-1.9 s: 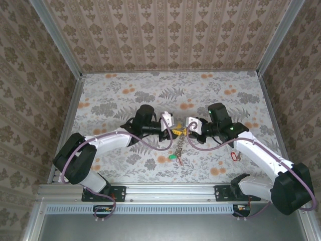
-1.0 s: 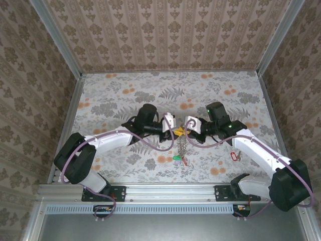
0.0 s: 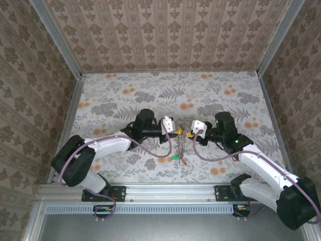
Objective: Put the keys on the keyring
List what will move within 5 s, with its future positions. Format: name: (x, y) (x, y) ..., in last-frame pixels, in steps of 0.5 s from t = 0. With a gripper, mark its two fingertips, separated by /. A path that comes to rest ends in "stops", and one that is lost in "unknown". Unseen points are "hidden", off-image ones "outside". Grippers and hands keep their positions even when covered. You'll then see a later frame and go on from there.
metal keyring with tagged keys: (181, 143) (181, 140) (179, 137) (177, 135) (175, 133) stops
key with red tag: (235, 156) hidden hidden (235, 156) (235, 156) (233, 156) (231, 156) (228, 155) (228, 155) (228, 155) (223, 152)
robot's left gripper: (181, 131)/(181, 131) (181, 132)/(181, 132) (179, 129)/(179, 129) (176, 124)/(176, 124) (173, 124)/(173, 124) stops
robot's right gripper: (186, 133)/(188, 129) (191, 128)/(194, 124) (205, 117)/(212, 114) (236, 127)/(242, 132) (236, 147)/(240, 153) (231, 148)/(235, 154) (229, 149)/(233, 155) (209, 141)/(214, 145) (226, 142)/(232, 147) (222, 147)/(228, 152) (220, 147)/(226, 152)

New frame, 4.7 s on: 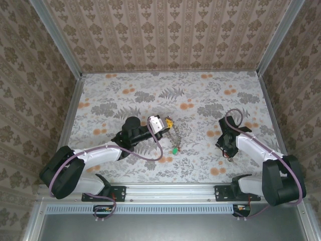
key with red tag: (228, 156) (219, 149) (211, 142) (208, 139) (207, 139) (208, 143) stops
robot's right gripper: (221, 147)/(227, 152) (217, 146)/(223, 151) (200, 134)/(206, 138) (209, 133)/(216, 136) (208, 137)/(215, 141) (203, 141)/(210, 145) (201, 137)/(208, 137) (202, 141)/(208, 141) stops

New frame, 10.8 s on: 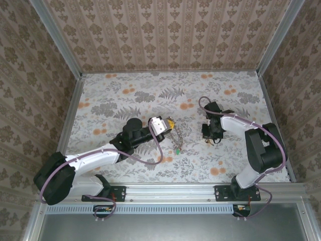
metal keyring with tagged keys: (176, 133) (176, 133) (176, 133) (176, 133) (176, 133) (176, 133) (177, 135) (181, 138) (183, 137) stops
key with red tag: (208, 141) (208, 141) (208, 141) (208, 141) (208, 141) (206, 135) (200, 127) (194, 129) (189, 131) stops
robot's left gripper: (173, 124)/(173, 124) (173, 124)/(173, 124) (174, 124)/(174, 124) (174, 124)/(174, 124) (174, 124)/(174, 124) (174, 124)/(174, 124) (175, 126)/(175, 126) (180, 129)/(180, 129) (183, 129)/(183, 129) stops
robot's right gripper: (206, 137)/(208, 137) (207, 137)/(209, 138) (207, 137)/(209, 138) (207, 138)/(209, 138) (207, 138)/(208, 138) (208, 132)/(208, 132) (200, 121)/(200, 121) (195, 125)/(195, 124) (189, 129)/(189, 129) (186, 129)/(187, 129) (186, 126)/(186, 126)

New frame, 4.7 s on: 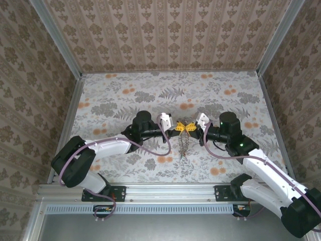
robot's right gripper: (186, 128)/(186, 128) (187, 125)/(187, 125) (188, 124)/(188, 123) (189, 125)/(189, 125) (189, 125)/(191, 123) (191, 125)/(194, 121) (188, 130)/(190, 126) (186, 130)/(187, 127) (186, 130)/(186, 129) stops

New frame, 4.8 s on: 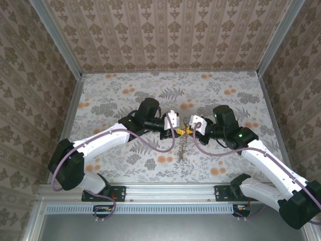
robot's right gripper: (187, 131)/(187, 130) (187, 130)/(187, 130) (186, 131)/(187, 128) (185, 130)/(186, 128) (186, 130)/(186, 130) (187, 131)/(187, 130) (186, 131)/(186, 131) (187, 130)/(187, 130) (188, 132)/(189, 129) (187, 128)/(189, 124) (186, 128)/(188, 125)

